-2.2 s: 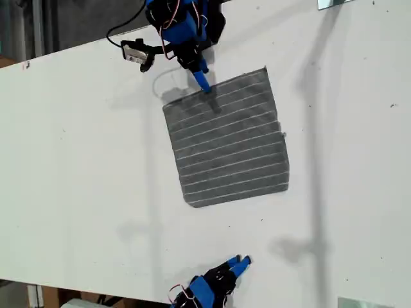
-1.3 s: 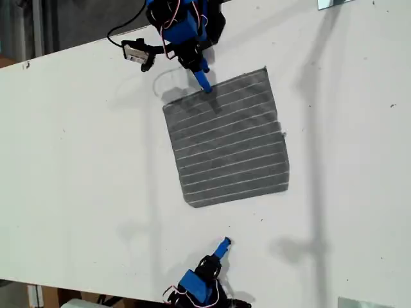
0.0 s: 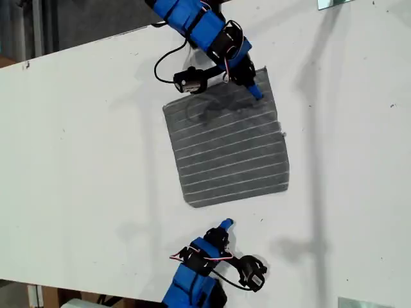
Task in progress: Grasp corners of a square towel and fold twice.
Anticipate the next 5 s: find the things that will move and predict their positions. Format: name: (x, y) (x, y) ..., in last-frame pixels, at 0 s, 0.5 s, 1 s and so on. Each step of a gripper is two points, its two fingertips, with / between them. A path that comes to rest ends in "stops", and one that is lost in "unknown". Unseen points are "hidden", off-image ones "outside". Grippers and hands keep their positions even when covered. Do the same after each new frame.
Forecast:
robot's left gripper: (226, 237)/(231, 224) (229, 235)/(233, 222) (230, 234)/(234, 222) (231, 232)/(235, 219) (246, 216)/(253, 204) (268, 199)/(276, 186) (275, 190)/(283, 178) (280, 183)/(285, 176) (285, 180)/(291, 171) (291, 181)/(296, 171) (285, 184)/(285, 183)
robot's right gripper: (245, 74)/(238, 52) (251, 70)/(245, 49) (259, 69)/(257, 62) (263, 75)/(263, 74) (249, 85)/(249, 85) (247, 85)/(247, 85) (248, 84)/(248, 84) (249, 85)/(249, 85) (250, 87)/(250, 87) (250, 92)/(250, 92) (250, 92)/(250, 92)

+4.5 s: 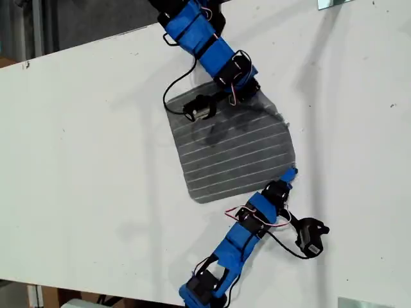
gray striped towel: (230, 139) (228, 141) (227, 142) (221, 145) (215, 148) (209, 150) (201, 150) (193, 150) (193, 148) (197, 147) (197, 147)
robot's left gripper: (291, 180)/(296, 171) (285, 185)/(286, 182) (275, 190)/(275, 190) (267, 193)/(267, 193) (258, 200)/(258, 200) (217, 205)/(217, 205) (183, 204)/(183, 204) (170, 202)/(170, 202) (176, 201)/(176, 201) (191, 201)/(191, 201) (196, 202)/(196, 200)
robot's right gripper: (250, 92)/(250, 92) (250, 92)/(250, 92) (251, 91)/(251, 91) (250, 97)/(250, 97) (246, 100)/(246, 100) (216, 100)/(216, 100) (188, 109)/(188, 109) (169, 104)/(169, 104) (173, 97)/(173, 97) (193, 97)/(193, 96) (201, 97)/(198, 90)

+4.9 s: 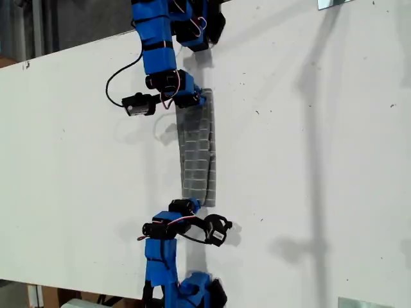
robot's left gripper: (196, 201)/(196, 201) (195, 205)/(197, 190) (194, 222)/(194, 208) (198, 245)/(194, 234) (198, 247)/(193, 238) (199, 246)/(194, 237) (201, 244)/(197, 237) (201, 244)/(197, 237) (201, 244)/(197, 236) (201, 244)/(197, 236) (203, 243)/(200, 236)
robot's right gripper: (200, 97)/(199, 95) (194, 90)/(188, 68) (193, 82)/(189, 59) (200, 89)/(197, 68) (202, 92)/(202, 91) (197, 75)/(197, 75) (188, 110)/(188, 110) (186, 144)/(186, 144) (186, 152)/(184, 144) (184, 151)/(179, 138) (209, 98)/(206, 82)

